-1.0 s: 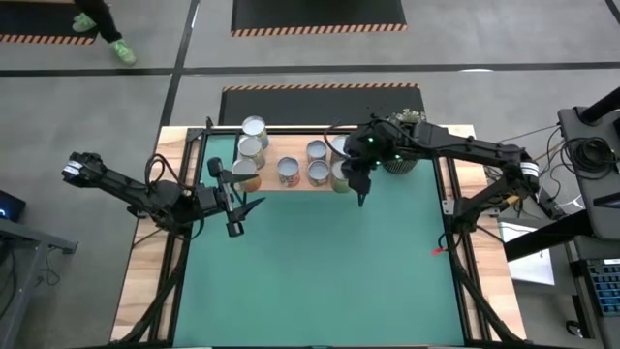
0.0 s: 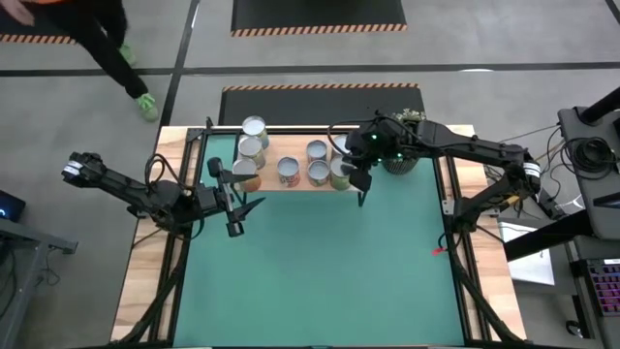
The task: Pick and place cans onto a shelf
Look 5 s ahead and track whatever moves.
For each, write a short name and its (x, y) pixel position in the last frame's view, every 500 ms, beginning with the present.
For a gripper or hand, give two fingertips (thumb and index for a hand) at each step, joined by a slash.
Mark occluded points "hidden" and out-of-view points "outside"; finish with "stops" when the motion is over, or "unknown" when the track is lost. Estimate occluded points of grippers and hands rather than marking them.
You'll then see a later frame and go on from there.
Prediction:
hand on the left: (31, 15)/(33, 24) (59, 43)/(59, 51) (90, 69)/(89, 78) (118, 104)/(117, 114) (130, 139)/(131, 149) (126, 162)/(123, 172) (133, 143)/(136, 152) (131, 100)/(134, 108) (155, 73)/(153, 84) outside outside
hand on the right: outside outside (177, 35)/(183, 42) (177, 38)/(183, 44) (166, 62)/(172, 67) (150, 69)/(156, 73) outside outside outside outside outside
robot's left gripper: (258, 176)/(264, 196) (263, 180)/(268, 198) (273, 216)/(273, 218) (274, 195)/(274, 195) (257, 203)/(257, 203) (245, 203)/(245, 203) (237, 204)/(237, 204) (234, 206)/(234, 206) (239, 212)/(239, 212) stops
robot's right gripper: (342, 159)/(342, 159) (335, 169)/(335, 169) (344, 192)/(344, 192) (357, 182)/(357, 182) (379, 188)/(379, 188) (390, 190)/(390, 190) (399, 192)/(399, 192) (404, 194)/(404, 194) (397, 200)/(397, 200) (393, 193)/(393, 193) (392, 194)/(392, 194)

